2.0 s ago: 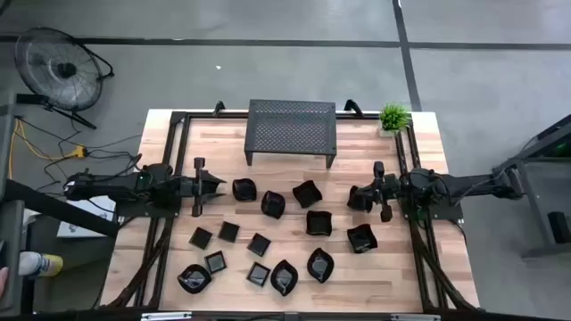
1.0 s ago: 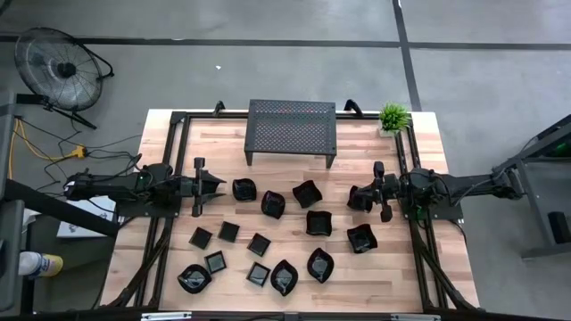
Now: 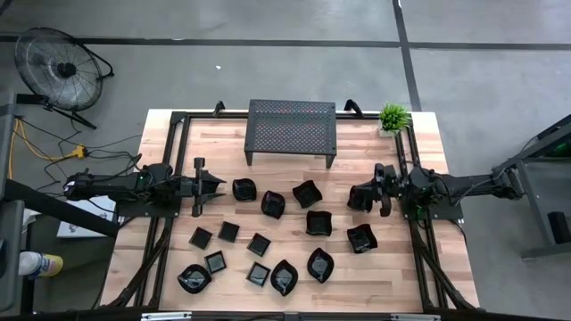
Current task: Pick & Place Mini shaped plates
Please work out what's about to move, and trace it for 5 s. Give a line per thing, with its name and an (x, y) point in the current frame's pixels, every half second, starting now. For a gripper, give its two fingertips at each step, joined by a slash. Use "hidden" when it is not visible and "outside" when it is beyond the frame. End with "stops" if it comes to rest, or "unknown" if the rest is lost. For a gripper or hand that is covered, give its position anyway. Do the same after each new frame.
robot's right gripper: (354, 189)/(354, 189) (354, 185)/(354, 185) (374, 167)/(374, 167) (374, 177)/(374, 177) (361, 188)/(362, 188) (361, 203)/(361, 203) (373, 209)/(374, 209) (373, 204)/(379, 204) (372, 202)/(379, 202) stops

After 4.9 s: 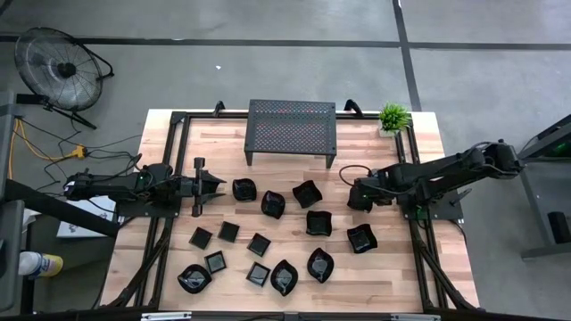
black wavy square bowl: (360, 199) (360, 199) (360, 199) (360, 199) (359, 199) (358, 199) (356, 199) (346, 184) (341, 148) (326, 122) (314, 116)
robot's right gripper: (368, 202)/(374, 202) (369, 202)/(373, 202) (367, 206)/(371, 207) (366, 207)/(370, 207) (367, 205)/(371, 205) (368, 203)/(368, 203) (368, 202)/(368, 202) (357, 188)/(358, 188) (352, 150)/(352, 150) (337, 124)/(337, 124) (323, 119)/(323, 119)

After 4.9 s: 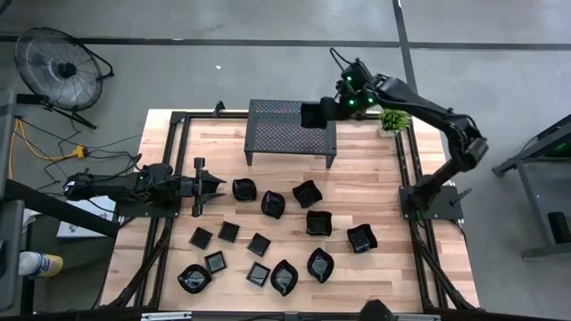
black wavy square bowl: (313, 116) (317, 118) (321, 120) stops
robot's right gripper: (325, 119)/(325, 119) (329, 122)/(329, 122) (332, 124)/(332, 124) (336, 125)/(336, 125) (334, 125)/(335, 125) (333, 125)/(335, 126) (339, 125)/(341, 125) (359, 141)/(362, 140) (358, 161)/(362, 160) (355, 182)/(358, 180) (350, 212)/(353, 210)

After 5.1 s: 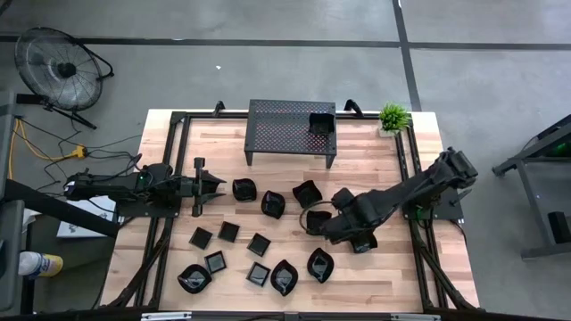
black wavy square bowl: (362, 238) (362, 238) (362, 238) (362, 238) (364, 239) (362, 238) (354, 220) (347, 201) (346, 194) stops
robot's right gripper: (351, 216)/(354, 213) (364, 233)/(367, 231) (372, 231)/(375, 230) (371, 233)/(374, 232) (373, 233)/(373, 233) (372, 231)/(372, 231) (364, 212)/(364, 212) (358, 193)/(358, 193) (357, 188)/(357, 188) stops

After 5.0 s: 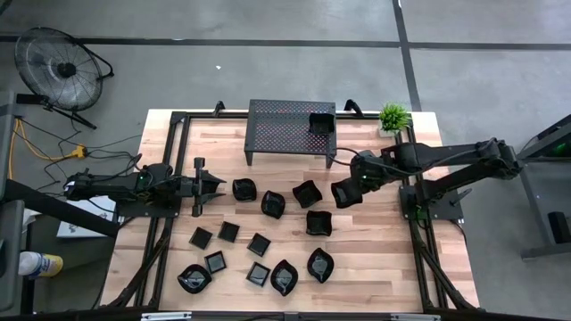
black wavy square bowl: (346, 193) (335, 160) (324, 116) (321, 104) (323, 113) (325, 119) (325, 120) (323, 122) stops
robot's right gripper: (357, 187)/(357, 187) (346, 155)/(346, 155) (333, 115)/(333, 115) (329, 106)/(329, 106) (331, 116)/(331, 116) (335, 120)/(335, 120) (336, 119)/(336, 119) (334, 122)/(334, 122) (332, 120)/(333, 121) (331, 125)/(333, 125) (340, 154)/(343, 153)

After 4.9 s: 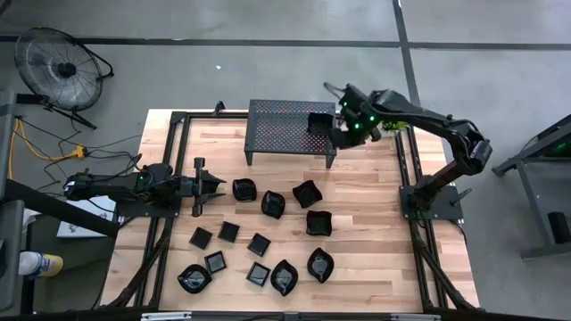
black wavy square bowl: (319, 223) (319, 223) (319, 223) (319, 223) (318, 223) (313, 223) (306, 222) (299, 221) (299, 222) stops
robot's right gripper: (339, 150)/(342, 149) (341, 181)/(344, 179) (345, 213)/(348, 212) (341, 228)/(345, 227) (334, 222)/(337, 221) (334, 224)/(339, 224) (323, 227)/(332, 226) (311, 225)/(319, 224) (308, 224)/(315, 223) stops

